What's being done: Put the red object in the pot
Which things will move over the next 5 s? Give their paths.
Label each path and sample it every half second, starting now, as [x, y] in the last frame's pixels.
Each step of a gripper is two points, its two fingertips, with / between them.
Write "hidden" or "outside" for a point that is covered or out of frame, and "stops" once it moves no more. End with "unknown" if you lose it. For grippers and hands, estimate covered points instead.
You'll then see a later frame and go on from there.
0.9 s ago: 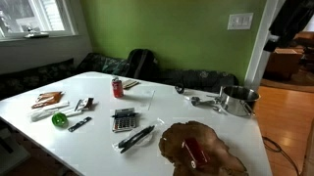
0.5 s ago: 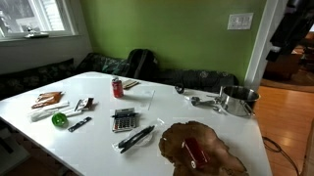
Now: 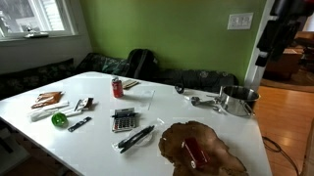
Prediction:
red toy car: [195, 153] [195, 153] [195, 153] [195, 153] [195, 153] [195, 153] [192, 152] [189, 150] [198, 132] [197, 118] [216, 89]
gripper: [272, 61]/[260, 66] [260, 78]/[247, 86] [254, 85]/[234, 92] [237, 114]/[215, 125] [231, 117]/[210, 128] [216, 136]/[200, 148] [202, 140]/[190, 149] [193, 143]/[191, 144] [202, 127]/[201, 127] [201, 120]/[200, 120] [221, 88]/[220, 88]

